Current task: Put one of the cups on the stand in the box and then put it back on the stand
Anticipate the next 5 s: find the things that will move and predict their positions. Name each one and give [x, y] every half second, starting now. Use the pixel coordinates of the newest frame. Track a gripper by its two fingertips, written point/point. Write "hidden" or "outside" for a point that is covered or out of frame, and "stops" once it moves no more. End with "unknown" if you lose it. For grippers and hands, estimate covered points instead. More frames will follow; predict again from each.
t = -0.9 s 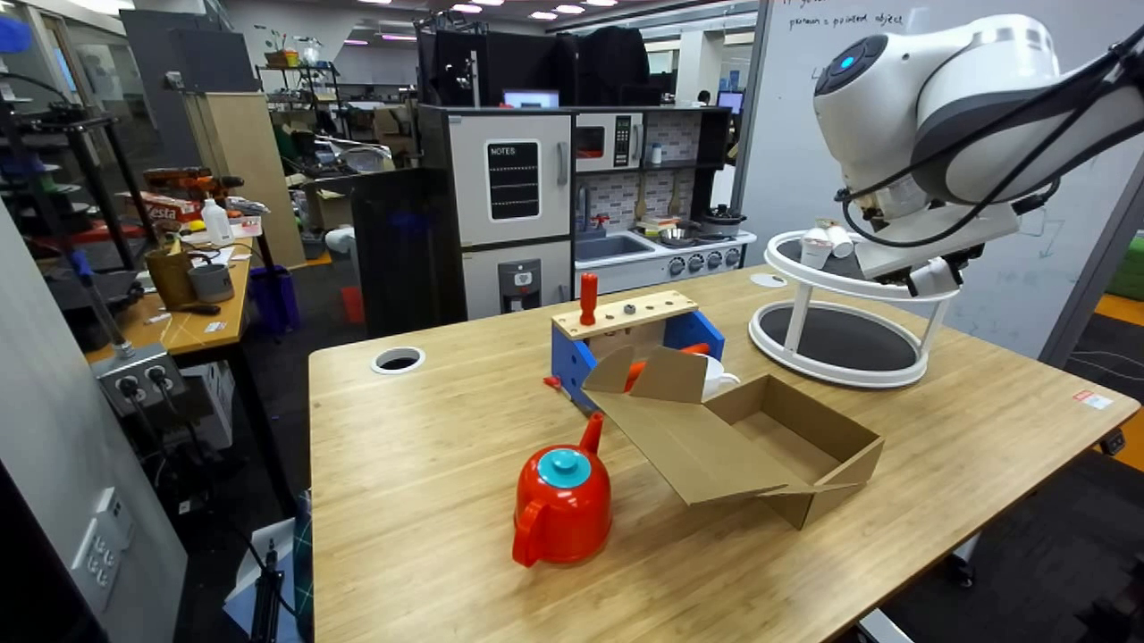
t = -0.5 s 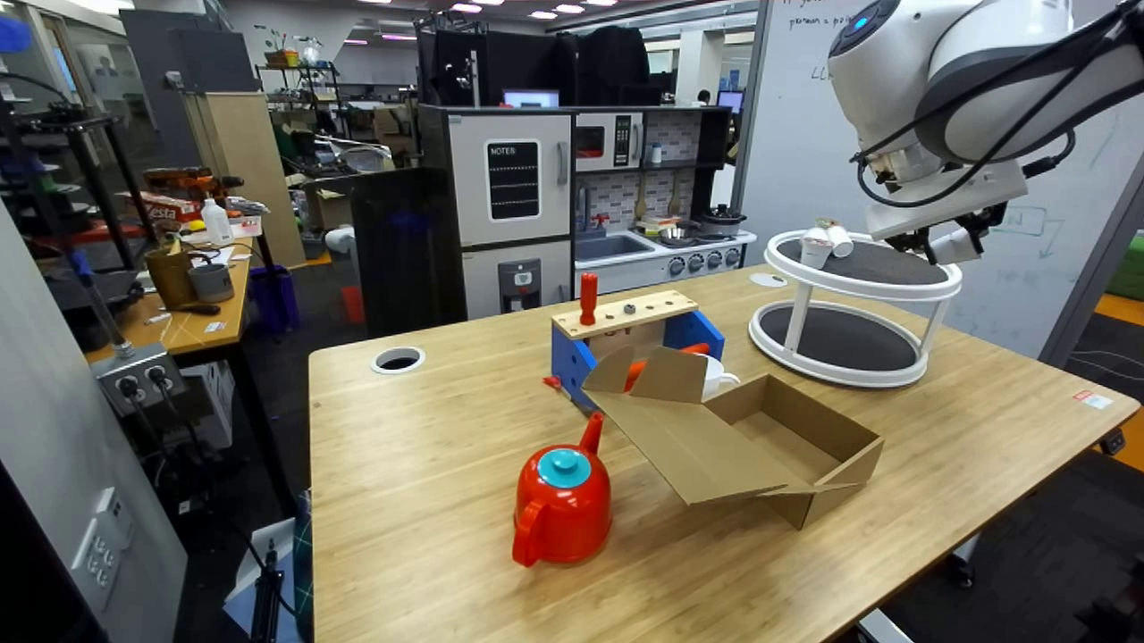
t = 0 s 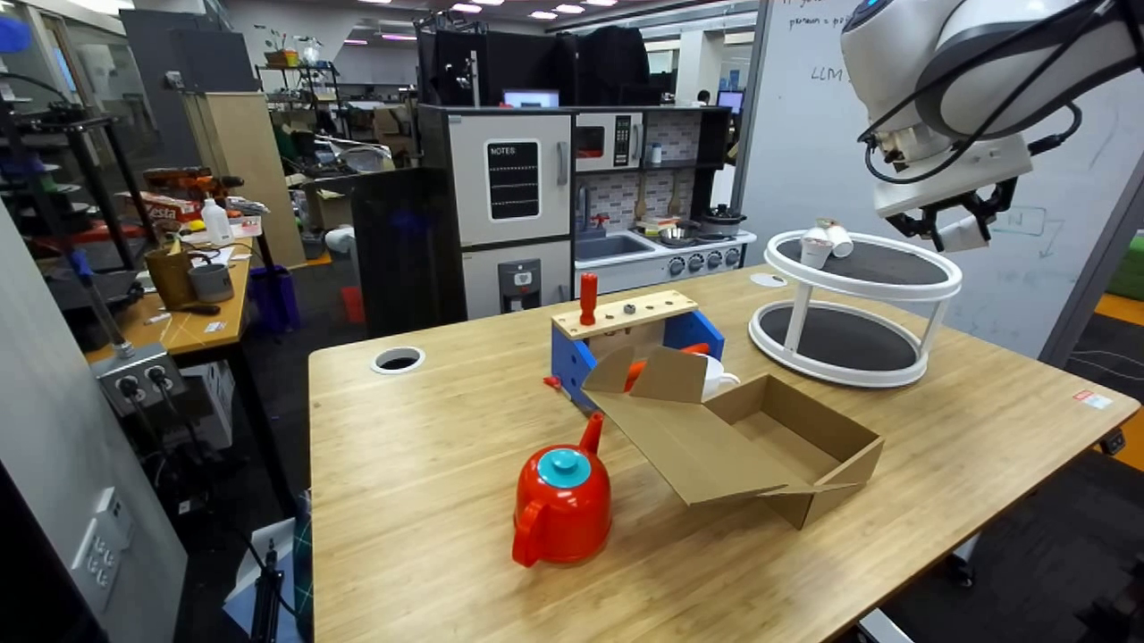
white paper cup: [962, 234] [952, 241] [954, 243] [935, 244] [913, 246] [902, 247] [906, 247] [909, 248] [908, 255] [906, 265] [905, 270]
gripper: [981, 237]/[941, 248] [968, 245]/[930, 254] [973, 246]/[935, 254] [972, 246]/[935, 254] [947, 256]/[912, 265] [916, 243]/[885, 255] [926, 244]/[896, 259] [923, 244]/[896, 263] [922, 248]/[896, 267] [929, 248]/[891, 276] [936, 247]/[882, 283]

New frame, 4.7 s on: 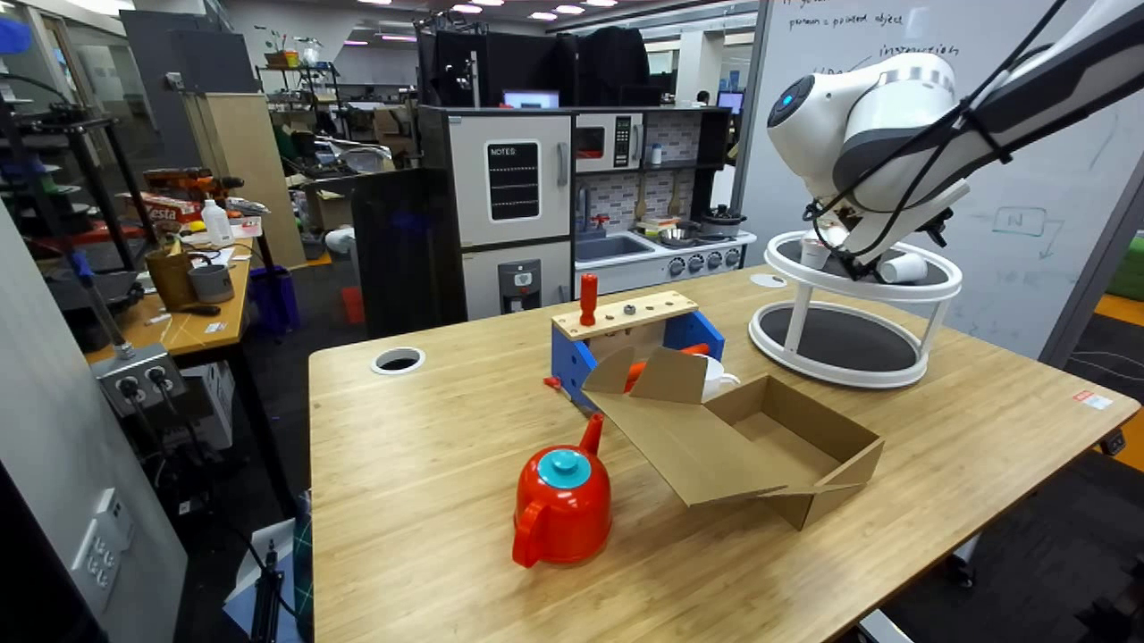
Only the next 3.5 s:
gripper: [935, 246]/[883, 281] [934, 248]/[879, 283] [934, 247]/[878, 282] [941, 199]/[880, 231] [938, 191]/[872, 222] [946, 228]/[881, 258] [956, 236]/[896, 268] [982, 225]/[912, 255]

